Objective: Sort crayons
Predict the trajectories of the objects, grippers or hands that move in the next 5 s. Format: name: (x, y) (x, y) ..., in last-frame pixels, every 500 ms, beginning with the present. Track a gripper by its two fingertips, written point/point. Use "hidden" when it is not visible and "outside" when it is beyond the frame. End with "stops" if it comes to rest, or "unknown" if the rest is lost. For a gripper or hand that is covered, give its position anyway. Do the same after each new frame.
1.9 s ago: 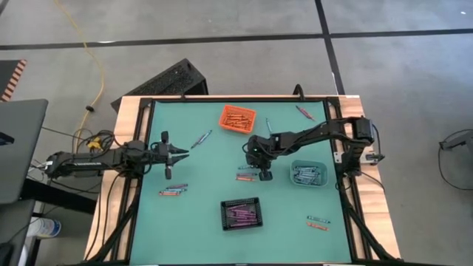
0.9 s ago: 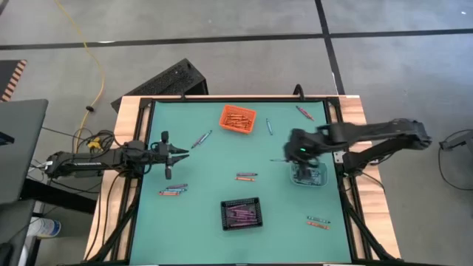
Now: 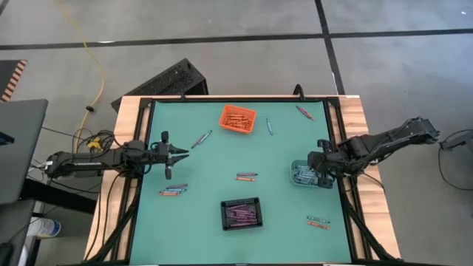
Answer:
orange crayon: (318, 226) (318, 226) (318, 226) (318, 226) (318, 226) hidden hidden hidden hidden hidden (283, 189)
robot's right gripper: (311, 168)/(311, 168) (312, 171)/(312, 171) (314, 170)/(314, 166) (314, 181)/(315, 176) (321, 213)/(322, 207) (324, 229)/(325, 223) (322, 231)/(322, 225) (320, 230)/(320, 224) (319, 229)/(319, 225) (315, 227)/(315, 226) (287, 201)/(287, 201)

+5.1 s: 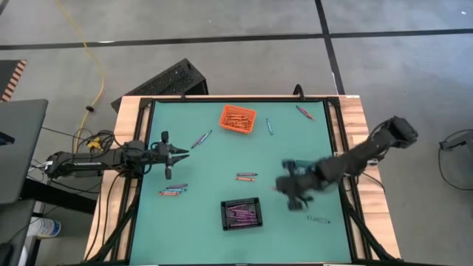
orange crayon: (283, 189) (253, 129) (239, 117) stops
teal crayon: (269, 126) hidden (269, 126) (269, 126) (269, 126) (269, 126) (269, 126) (271, 121) hidden (299, 168) hidden
robot's right gripper: (277, 190)/(277, 190) (247, 130)/(247, 130) (240, 118)/(241, 117) (242, 120)/(243, 116) (266, 122)/(268, 119) (268, 125)/(270, 123) (268, 129)/(270, 127) (272, 126)/(272, 125) (289, 134)/(289, 134) (310, 171)/(310, 171) (312, 175)/(312, 175)

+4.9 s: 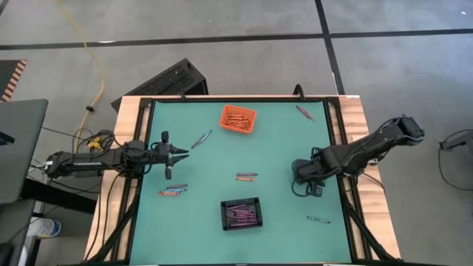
robot's right gripper: (311, 176)/(311, 176) (312, 176)/(313, 172) (313, 191)/(313, 186) (318, 217)/(318, 212) (318, 222)/(318, 217) (317, 219)/(317, 216) (312, 213)/(312, 213) (306, 183)/(306, 182) (307, 172)/(307, 170) (308, 172)/(308, 169) (294, 173)/(295, 170)

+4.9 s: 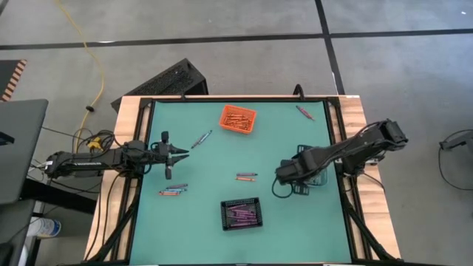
purple crayon: (177, 186) (177, 186) (177, 186) (177, 186) (177, 186) (177, 186) (178, 182) (191, 183) (237, 187) (245, 195) (243, 205)
robot's right gripper: (300, 173)/(301, 169) (239, 183)/(239, 179) (194, 198)/(193, 194) (185, 188)/(185, 184) (186, 186)/(186, 183) (188, 187)/(187, 184) (188, 184)/(188, 183) (197, 177)/(197, 177) (239, 182)/(239, 182) (256, 214)/(255, 214) (247, 214)/(247, 212)

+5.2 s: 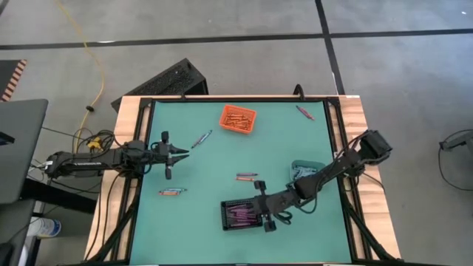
orange crayon: (245, 179) (245, 179) (245, 179) (244, 179) (242, 179) (241, 168) (241, 155) (239, 124) (238, 120) stops
purple crayon: (247, 174) (247, 174) (247, 174) (246, 173) (245, 170) hidden hidden (253, 146) (255, 140) (256, 138) (256, 137)
robot's right gripper: (247, 213)/(246, 210) (244, 210)/(244, 206) (241, 186)/(241, 182) (241, 176)/(241, 172) (242, 179)/(242, 176) (242, 178)/(242, 177) (238, 166)/(238, 166) (234, 124)/(234, 124) (236, 117)/(237, 116) (240, 121)/(242, 116) (259, 132)/(261, 128)

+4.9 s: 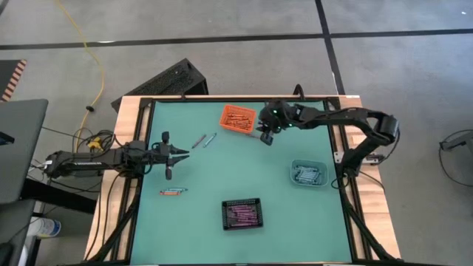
purple crayon: (256, 137) (256, 137) (257, 137) (256, 144) (251, 171) (248, 188) (244, 204) (242, 214) stops
robot's right gripper: (256, 129)/(258, 124) (259, 141)/(260, 137) (260, 140)/(261, 138) (264, 142)/(264, 142) (254, 178)/(254, 178) (251, 215)/(251, 215) (245, 216)/(244, 212) (247, 211)/(247, 207) (250, 212)/(249, 208) (214, 195)/(213, 191) (207, 160)/(206, 157)

